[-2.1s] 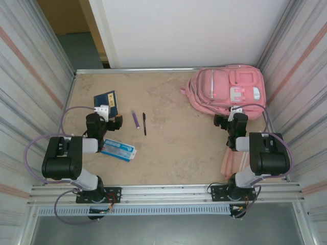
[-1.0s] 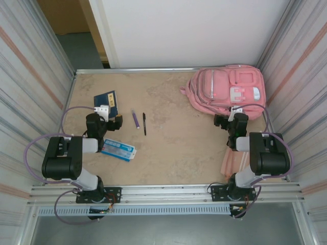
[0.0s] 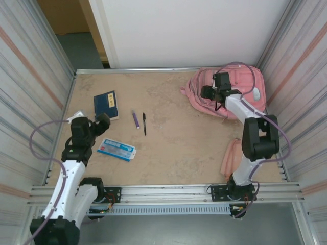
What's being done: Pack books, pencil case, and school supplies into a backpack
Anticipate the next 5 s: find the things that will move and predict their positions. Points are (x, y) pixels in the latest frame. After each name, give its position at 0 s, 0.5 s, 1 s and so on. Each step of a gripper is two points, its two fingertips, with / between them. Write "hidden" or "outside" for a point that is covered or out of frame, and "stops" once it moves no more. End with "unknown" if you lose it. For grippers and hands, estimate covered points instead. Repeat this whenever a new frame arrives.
pink backpack: (226, 92) (226, 92) (226, 92) (204, 100) (196, 103) (196, 103) (198, 101) (197, 101) (194, 100) stops
robot's left gripper: (90, 126)/(105, 116) (113, 134)/(129, 128) (121, 139)/(139, 137) (140, 134)/(156, 136) (150, 131)/(165, 132) (156, 125)/(163, 121) (157, 122)/(165, 117) (163, 117)/(163, 117) (158, 111)/(159, 111) (158, 103)/(159, 103) (161, 105)/(161, 105)
robot's right gripper: (204, 91)/(215, 93) (202, 92)/(209, 92) (203, 91)/(203, 91) (180, 115)/(181, 114) (188, 120)/(197, 115) (204, 123)/(218, 124) (209, 128)/(222, 132) (206, 131)/(216, 136) (202, 128)/(208, 130) (200, 128)/(200, 129) (190, 130)/(190, 130)

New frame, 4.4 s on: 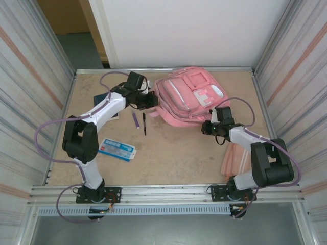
pink backpack: (192, 97) (194, 98) (196, 99) (198, 100) (198, 100) (199, 102) (201, 105) (203, 108) (205, 111) (206, 112) (207, 113)
robot's left gripper: (159, 103)/(160, 103) (159, 103)/(159, 103) (168, 113)/(168, 112) (168, 109)/(169, 109) (170, 103)/(170, 103) (170, 105)/(170, 105) (170, 105)/(171, 105) (172, 109)/(172, 109) (173, 116)/(173, 116) (174, 117)/(175, 117) (168, 134)/(171, 133)
robot's right gripper: (202, 127)/(202, 127) (193, 129)/(193, 129) (179, 132)/(181, 131) (200, 128)/(207, 128) (201, 127)/(205, 127) (201, 129)/(202, 129) (194, 129)/(194, 129) (180, 131)/(180, 131) (178, 127)/(178, 127) (176, 125)/(177, 125) (175, 139)/(177, 139)

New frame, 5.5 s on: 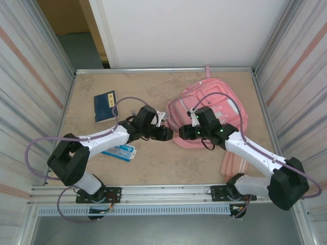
pink backpack: (207, 113) (207, 113) (207, 113) (207, 113) (207, 113) (208, 114) (210, 114) (212, 117) (215, 119) (213, 120) (206, 122)
robot's left gripper: (171, 134)/(175, 135) (175, 129)/(180, 132) (178, 132)/(183, 136) (180, 133)/(180, 133) (179, 131)/(180, 131) (182, 129)/(182, 129) (175, 120)/(176, 120) (174, 119)/(174, 119) (184, 127)/(184, 127) (174, 120)/(174, 120) (163, 125)/(163, 125)
robot's right gripper: (179, 132)/(187, 130) (190, 133)/(198, 132) (195, 133)/(203, 133) (193, 135)/(200, 135) (193, 130)/(201, 126) (190, 136)/(195, 133) (195, 129)/(195, 129) (192, 129)/(196, 125) (186, 132)/(190, 127) (187, 135)/(187, 135) (182, 135)/(182, 135)

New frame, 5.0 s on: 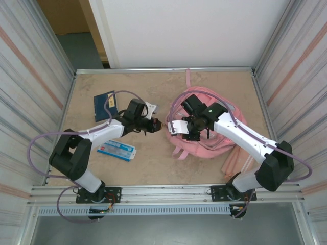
pink backpack: (206, 122) (195, 112) (196, 114) (196, 114) (195, 115) (193, 119) (192, 123) (191, 128) (191, 128) (190, 127) (188, 124)
robot's left gripper: (163, 125)/(163, 125) (169, 133)/(169, 133) (180, 136)/(180, 136) (178, 137)/(178, 138) (170, 126)/(170, 126) (158, 113)/(158, 113) (151, 115)/(155, 115) (146, 123)/(152, 122) (162, 137)/(170, 137) (168, 138)/(176, 136) (168, 137)/(175, 136)
robot's right gripper: (182, 135)/(182, 135) (187, 132)/(186, 130) (188, 140)/(190, 126) (185, 140)/(186, 135) (187, 132)/(187, 132) (195, 131)/(195, 131) (187, 141)/(187, 141) (180, 151)/(180, 144) (201, 127)/(217, 133) (202, 138)/(210, 145) (202, 137)/(204, 138)

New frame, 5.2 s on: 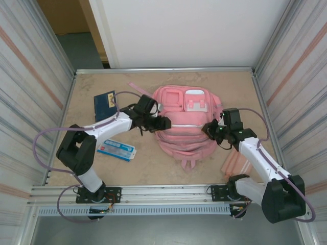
pink backpack: (187, 123) (187, 118) (186, 114) (191, 113) stops
dark blue book: (106, 106) (106, 106) (106, 106) (106, 106) (106, 106) (106, 107) (109, 110) (114, 117) (123, 127) (131, 133) (139, 140)
purple marker: hidden (135, 119) (135, 119) (135, 119) (135, 119) (135, 119) (135, 119) (135, 119) (138, 120) (144, 122) (151, 125)
black pen: (140, 125) (140, 125) (140, 125) (140, 125) (140, 125) (140, 125) (140, 125) (140, 125) (142, 125) (148, 125) (154, 126)
blue stationery package: (117, 150) (117, 150) (117, 150) (117, 150) (117, 150) (117, 150) (117, 150) (117, 150) (118, 151) (118, 157) (118, 163)
robot's left gripper: (165, 128)/(172, 127) (165, 103)/(170, 102) (165, 97)/(169, 96) (171, 103)/(176, 102) (155, 112)/(162, 112) (123, 110)/(132, 107) (115, 111)/(123, 107) (120, 124)/(128, 120) (130, 134)/(137, 129) (150, 145)/(157, 140) (141, 144)/(149, 139)
robot's right gripper: (201, 129)/(202, 130) (202, 109)/(202, 110) (201, 103)/(202, 104) (204, 112)/(205, 113) (202, 119)/(206, 122) (190, 121)/(198, 123) (184, 123)/(193, 125) (169, 121)/(178, 123) (142, 119)/(150, 121) (143, 121)/(150, 124) (150, 127)/(157, 128)

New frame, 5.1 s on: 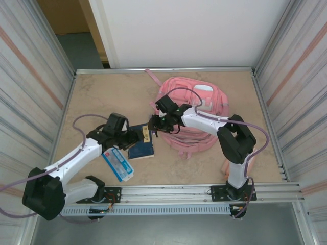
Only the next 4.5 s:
dark blue book: (141, 141) (141, 141) (139, 140) (135, 137) (133, 117) (132, 94) (135, 95) (152, 94) (199, 93) (221, 107)
robot's left gripper: (136, 142)/(144, 137) (127, 141)/(135, 136) (130, 141)/(137, 137) (133, 137)/(134, 136) (129, 119)/(130, 118) (131, 97)/(132, 96) (137, 100)/(137, 99) (135, 110)/(139, 103) (157, 130)/(166, 136) (169, 119)/(175, 130)
robot's right gripper: (149, 128)/(156, 130) (149, 140)/(153, 140) (148, 141)/(151, 141) (145, 138)/(147, 139) (146, 119)/(154, 119) (153, 104)/(161, 117) (144, 98)/(146, 104) (149, 100)/(150, 102) (205, 97)/(206, 98) (227, 115)/(228, 116)

